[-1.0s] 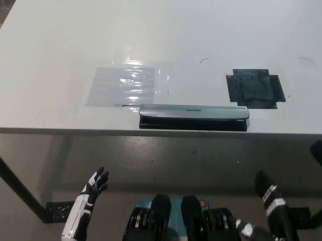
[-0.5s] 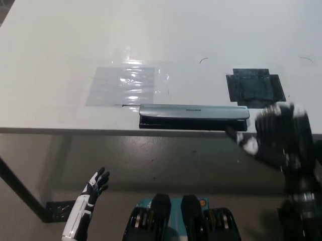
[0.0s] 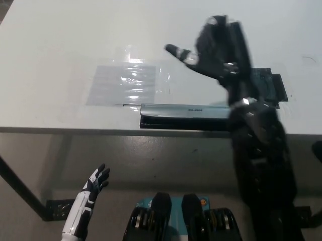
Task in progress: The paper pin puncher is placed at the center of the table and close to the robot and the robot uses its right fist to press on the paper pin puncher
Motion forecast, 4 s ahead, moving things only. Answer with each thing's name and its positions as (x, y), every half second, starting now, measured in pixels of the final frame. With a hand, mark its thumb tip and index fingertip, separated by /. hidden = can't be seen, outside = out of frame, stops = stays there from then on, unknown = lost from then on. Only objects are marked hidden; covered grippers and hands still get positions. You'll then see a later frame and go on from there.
right robot hand: (166, 47)/(200, 36) (152, 72)/(168, 69) (156, 88)/(176, 88) (152, 96)/(172, 97) (148, 101)/(166, 102) (151, 100)/(170, 102) (173, 92)/(199, 92) (217, 117)/(245, 112) (246, 188)/(277, 177)

